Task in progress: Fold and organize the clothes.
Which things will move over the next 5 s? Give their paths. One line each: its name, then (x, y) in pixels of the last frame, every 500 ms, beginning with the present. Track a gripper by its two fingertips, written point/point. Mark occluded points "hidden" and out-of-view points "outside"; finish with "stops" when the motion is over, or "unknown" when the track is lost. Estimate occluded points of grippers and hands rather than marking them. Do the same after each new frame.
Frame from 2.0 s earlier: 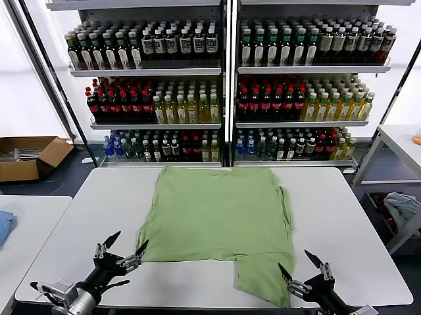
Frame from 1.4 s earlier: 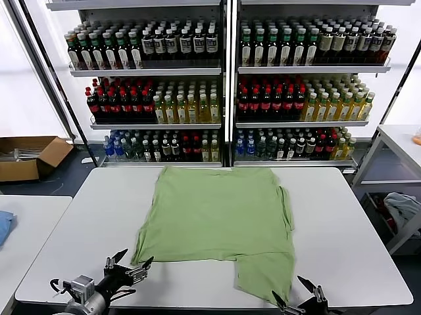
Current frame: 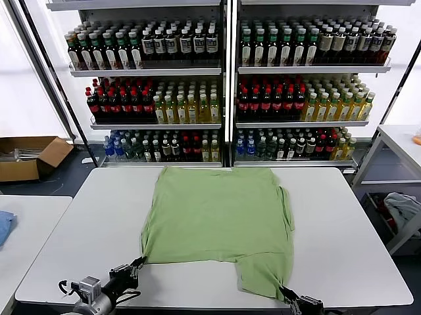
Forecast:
green polo shirt: (222, 222) (221, 222) (221, 222) (220, 217) (220, 207) (220, 204) (220, 204) (220, 204) (219, 206) (217, 211) (216, 224)
robot's left gripper: (146, 258)/(147, 259) (143, 252)/(144, 252) (145, 240)/(147, 241) (147, 214)/(148, 214) (146, 187)/(147, 187) (148, 192)/(151, 191) (135, 207)/(151, 206) (139, 219)/(157, 219) (146, 222)/(151, 222) (141, 227)/(143, 228) (140, 243)/(142, 243)
robot's right gripper: (278, 288)/(276, 289) (272, 293)/(271, 294) (271, 275)/(269, 275) (276, 230)/(275, 231) (284, 200)/(283, 201) (283, 196)/(277, 198) (296, 215)/(277, 220) (284, 232)/(269, 237) (274, 238)/(272, 239) (280, 242)/(279, 242) (283, 259)/(282, 259)

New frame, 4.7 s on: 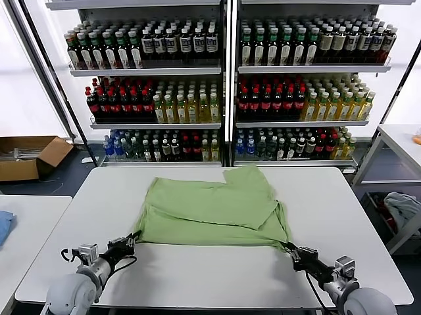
green polo shirt: (216, 213) (215, 231) (212, 245) (210, 250) stops
robot's left gripper: (140, 233)/(142, 233) (137, 252)/(139, 252) (126, 276)/(128, 276) (100, 264)/(118, 264) (93, 234)/(121, 237) (112, 214)/(136, 216) (125, 207)/(146, 208) (130, 208)/(150, 210) (138, 215)/(147, 216) (145, 217)/(146, 217) (142, 208)/(143, 208)
robot's right gripper: (282, 246)/(281, 246) (285, 270)/(283, 271) (286, 288)/(283, 290) (297, 257)/(282, 266) (299, 217)/(279, 226) (284, 195)/(265, 201) (267, 189)/(249, 194) (264, 192)/(247, 197) (257, 197)/(247, 200) (251, 197)/(250, 198) (254, 193)/(253, 193)

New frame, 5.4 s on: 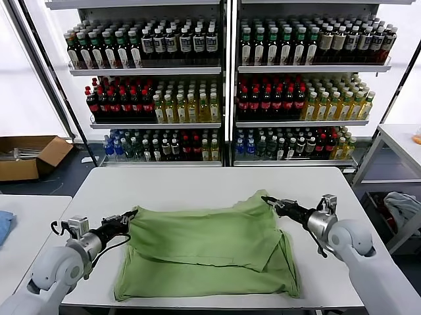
green polo shirt: (210, 250) (210, 261) (211, 267) (212, 269) (212, 269) (212, 269) (211, 269) (191, 266) (150, 258) (122, 252) (141, 256)
robot's left gripper: (137, 211)/(138, 211) (137, 232)/(139, 233) (132, 252)/(134, 253) (113, 251)/(129, 254) (105, 261)/(133, 259) (116, 274)/(136, 272) (131, 273)/(135, 273) (118, 257)/(119, 257) (56, 228)/(58, 228) (54, 209)/(56, 209) (117, 217)/(118, 217)
robot's right gripper: (263, 202)/(262, 203) (270, 228)/(268, 229) (274, 249)/(273, 250) (296, 238)/(285, 242) (328, 224)/(305, 231) (338, 220)/(315, 225) (340, 218)/(316, 222) (338, 216)/(315, 219) (337, 213)/(314, 216) (337, 214)/(314, 217) (337, 218)/(314, 221)

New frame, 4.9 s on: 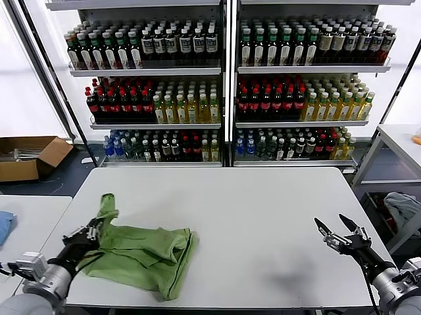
green polo shirt: (139, 255) (147, 259) (148, 259) (149, 259) (149, 259) (149, 259) (123, 254) (90, 248) (93, 244) (119, 241) (145, 238)
robot's left gripper: (105, 213)/(106, 214) (159, 239)/(162, 240) (171, 245)/(189, 248) (109, 229)/(136, 230) (94, 239)/(120, 239) (109, 245)/(133, 244) (120, 244)/(129, 244) (87, 237)/(89, 236) (3, 209)/(6, 208) (90, 211)/(92, 211) (173, 218)/(175, 218)
robot's right gripper: (337, 218)/(313, 220) (339, 220)/(315, 223) (336, 222)/(312, 224) (333, 226)/(309, 229) (332, 228)/(308, 231) (331, 229)/(307, 233) (332, 228)/(308, 231) (332, 225)/(309, 229) (326, 224)/(303, 227) (330, 222)/(306, 226) (337, 219)/(313, 222)

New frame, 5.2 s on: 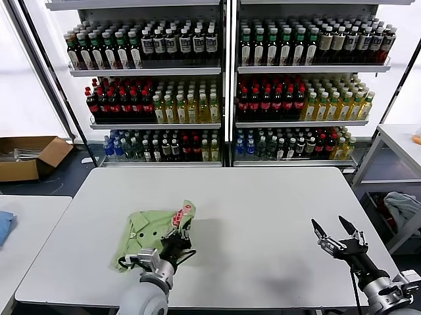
green polo shirt: (155, 237) (173, 237) (181, 237) (181, 237) (180, 237) (179, 237) (196, 238) (226, 238) (240, 238) stops
robot's left gripper: (186, 218)/(188, 218) (203, 216)/(211, 216) (184, 215)/(204, 214) (141, 213)/(166, 211) (132, 217)/(157, 214) (132, 219)/(157, 215) (130, 219)/(155, 214) (130, 215)/(155, 211) (132, 216)/(158, 212) (130, 220)/(156, 215) (131, 220)/(157, 216)
robot's right gripper: (336, 219)/(310, 221) (326, 223)/(300, 225) (308, 222)/(283, 224) (267, 228)/(242, 233) (233, 235)/(209, 241) (215, 238)/(205, 240) (228, 239)/(226, 240) (268, 237)/(266, 238) (285, 217)/(270, 222) (269, 224)/(245, 229) (270, 215)/(245, 219)

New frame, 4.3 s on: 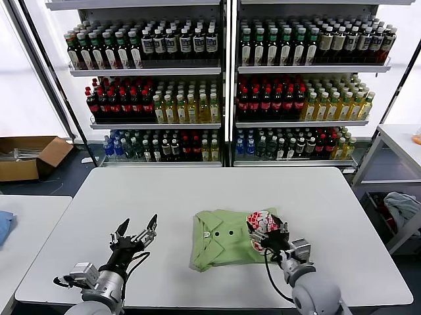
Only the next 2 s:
robot's right gripper: (272, 217)/(249, 223) (267, 225)/(244, 230) (292, 204)/(266, 206) (321, 213)/(293, 215) (330, 225)/(301, 228)

